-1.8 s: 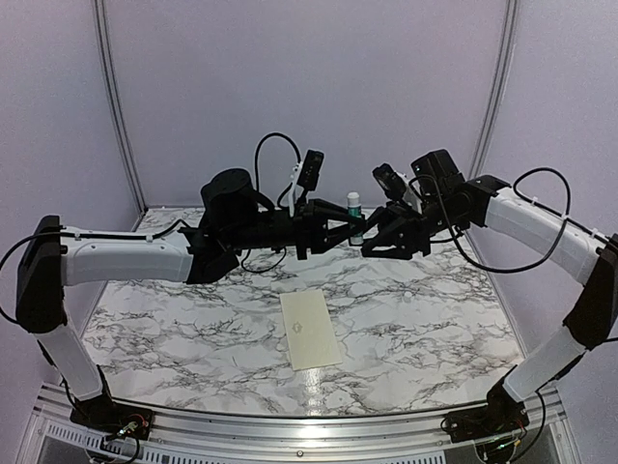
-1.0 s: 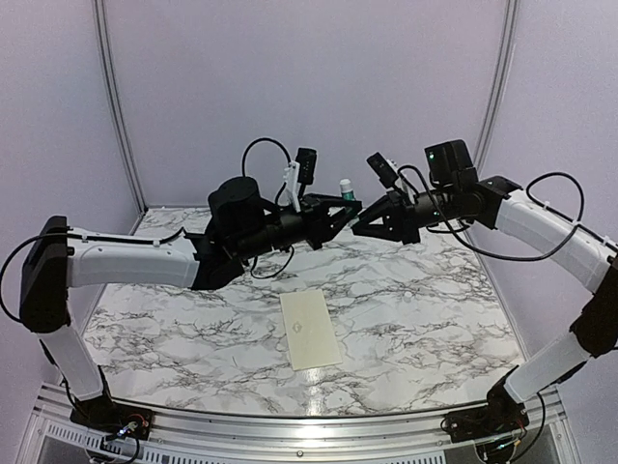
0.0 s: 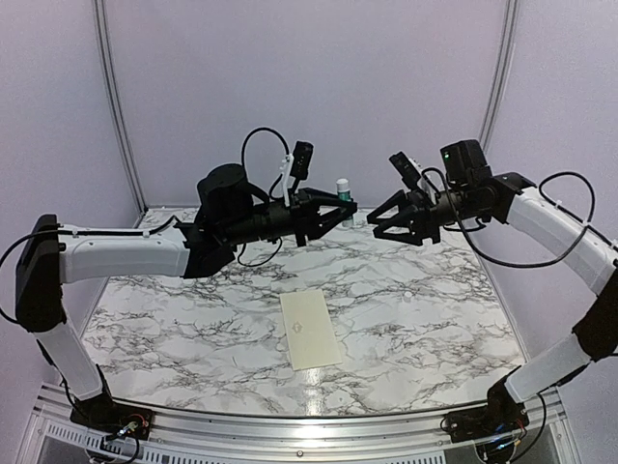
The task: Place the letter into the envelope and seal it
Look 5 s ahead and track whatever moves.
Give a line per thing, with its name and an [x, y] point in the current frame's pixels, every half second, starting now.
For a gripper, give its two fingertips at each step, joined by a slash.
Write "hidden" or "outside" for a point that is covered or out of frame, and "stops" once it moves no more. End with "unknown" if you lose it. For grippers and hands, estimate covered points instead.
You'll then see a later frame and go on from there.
green and white glue stick: [346, 203] [350, 212] [351, 211] [348, 195] [342, 198] [350, 207] [353, 210] [349, 206] [343, 205] [339, 214] [341, 221]
robot's left gripper: [351, 204]/[354, 207] [359, 215]/[359, 218] [359, 213]/[360, 216] [353, 194]/[358, 195] [344, 195]/[350, 195] [356, 208]/[359, 210] [360, 210]/[361, 213] [356, 208]/[359, 211] [346, 198]/[352, 198] [339, 212]/[343, 214] [351, 234]/[354, 237]
robot's right gripper: [375, 233]/[370, 221] [363, 245]/[352, 236] [358, 239]/[354, 236] [354, 216]/[355, 213] [370, 210]/[376, 201] [374, 232]/[369, 222] [360, 240]/[353, 233] [352, 231]/[351, 229] [355, 218]/[359, 214] [380, 204]/[383, 191] [352, 223]/[348, 213]

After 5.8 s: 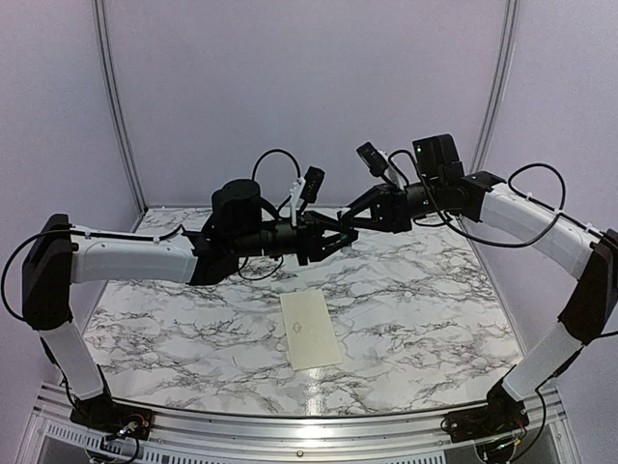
green and white glue stick: [346, 230] [350, 221] [350, 228] [338, 250] [320, 274] [319, 277] [320, 278] [320, 279] [320, 284] [321, 292] [310, 286]
small translucent glue cap: [408, 295] [408, 295] [408, 295] [408, 295] [408, 295] [408, 295] [408, 295] [407, 295] [406, 295] [153, 426] [160, 427]
robot's left gripper: [352, 231]/[356, 236] [351, 228]/[359, 235] [352, 233]/[356, 236] [328, 271]/[332, 274] [316, 284]/[319, 287] [314, 288]/[318, 291] [315, 289]/[318, 292] [315, 289]/[318, 292] [315, 293]/[319, 296] [318, 303]/[321, 307] [302, 303]/[306, 307]
robot's right gripper: [342, 221]/[341, 219] [351, 204]/[350, 203] [362, 202]/[358, 200] [403, 218]/[409, 210] [408, 284]/[414, 272] [409, 299]/[415, 289] [406, 297]/[410, 290] [406, 296]/[407, 293] [403, 291]/[404, 289] [381, 254]/[381, 254] [377, 260]/[378, 256]

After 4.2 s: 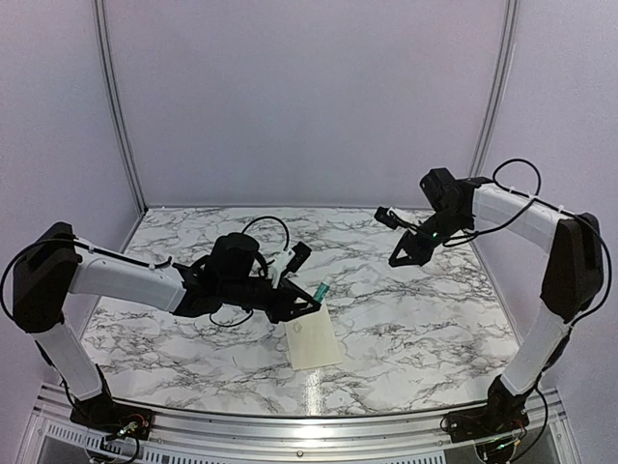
green and white glue stick: [321, 293] [322, 292] [301, 281] [247, 229] [197, 214] [164, 208] [162, 214] [160, 219] [160, 221] stops
small translucent glue cap: hidden [153, 426] [167, 427] [167, 427] [167, 427] [167, 427] [167, 427] hidden hidden hidden hidden
robot's left gripper: [315, 303]/[318, 306] [314, 300]/[317, 304] [294, 288]/[297, 292] [241, 240]/[246, 241] [174, 219]/[179, 218] [164, 224]/[169, 223] [160, 227]/[166, 226] [160, 234]/[166, 232] [158, 233]/[164, 232] [160, 235]/[165, 233] [165, 237]/[170, 236]
robot's right gripper: [391, 265]/[392, 263] [378, 258]/[378, 256] [376, 259]/[376, 253] [310, 332]/[305, 321] [221, 382]/[217, 368] [182, 397]/[182, 381] [153, 416]/[154, 400] [165, 426]/[166, 410] [172, 422]/[172, 411] [195, 400]/[196, 394] [237, 361]/[239, 352]

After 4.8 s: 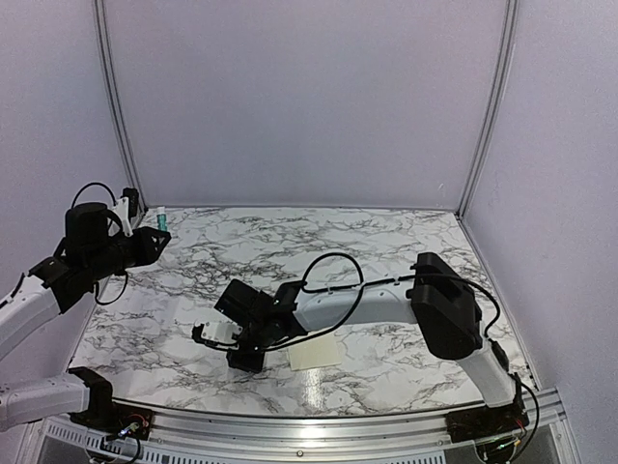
green and white glue stick: [162, 223] [165, 225] [166, 226] [166, 227] [169, 229] [199, 229] [282, 224] [336, 216] [330, 205] stops
small translucent glue cap: hidden hidden hidden hidden hidden [259, 262] [293, 214] [318, 181] stops
robot's left gripper: [163, 237]/[168, 236] [166, 237]/[171, 236] [167, 239]/[172, 238] [167, 241]/[172, 239] [170, 242]/[175, 241] [200, 242]/[204, 241] [300, 232]/[303, 234] [334, 227]/[337, 228] [330, 219]/[333, 220] stops
robot's right gripper: [232, 365]/[233, 360] [238, 367]/[241, 352] [244, 364]/[247, 351] [241, 361]/[244, 352] [242, 358]/[244, 353] [258, 260]/[261, 257] [315, 186]/[316, 187] [318, 175]/[318, 177] stops

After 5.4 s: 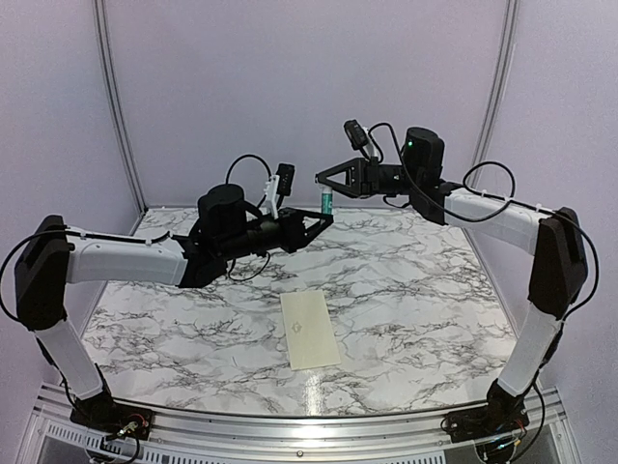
green and white glue stick: [326, 204] [320, 196] [315, 190] [317, 195] [322, 205] [324, 211] [325, 218] [324, 218] [322, 209] [323, 208] [318, 210]
small translucent glue cap: [322, 182] [317, 178] [314, 174] [317, 178] [323, 188] [326, 195] [327, 202] [326, 202] [323, 193] [324, 192] [319, 195]
robot's left gripper: [326, 218]/[330, 218] [319, 216]/[323, 216] [319, 208]/[322, 208] [317, 212]/[321, 213] [323, 224]/[325, 225] [323, 226]/[326, 228] [323, 232]/[326, 233] [324, 239]/[327, 240] [322, 225]/[325, 227] stops
robot's right gripper: [319, 178]/[318, 180] [320, 181]/[319, 182] [321, 186]/[321, 187] [333, 172]/[333, 169] [322, 179]/[323, 179] [321, 183]/[321, 184] [319, 192]/[319, 192] [318, 196]/[319, 195] [338, 187]/[333, 187] [322, 195]/[320, 196] [317, 200]/[317, 199]

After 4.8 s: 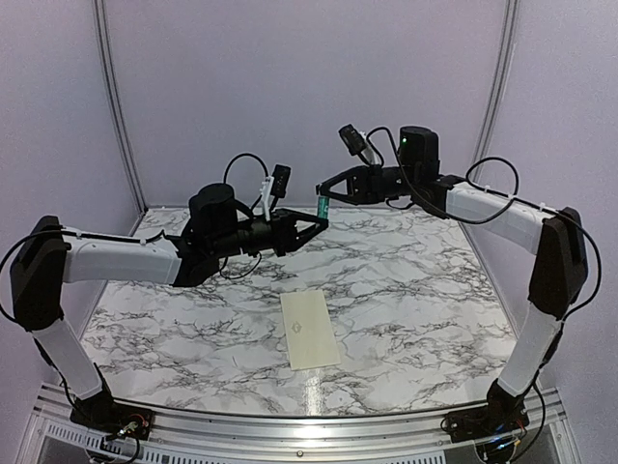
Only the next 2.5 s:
green and white glue stick: [323, 206] [313, 214] [284, 258] [257, 317] [249, 340] hidden
small translucent glue cap: [323, 190] [314, 200] [287, 246] [263, 308] [255, 334] hidden
robot's left gripper: [323, 222]/[326, 224] [318, 232]/[323, 233] [275, 273]/[280, 274] [240, 342]/[248, 344] [232, 346]/[259, 354] [228, 341]/[262, 353]
robot's right gripper: [321, 192]/[319, 192] [320, 205]/[322, 205] [407, 174]/[417, 172] [423, 216]/[444, 202] [422, 223]/[444, 209] [422, 224]/[444, 210]

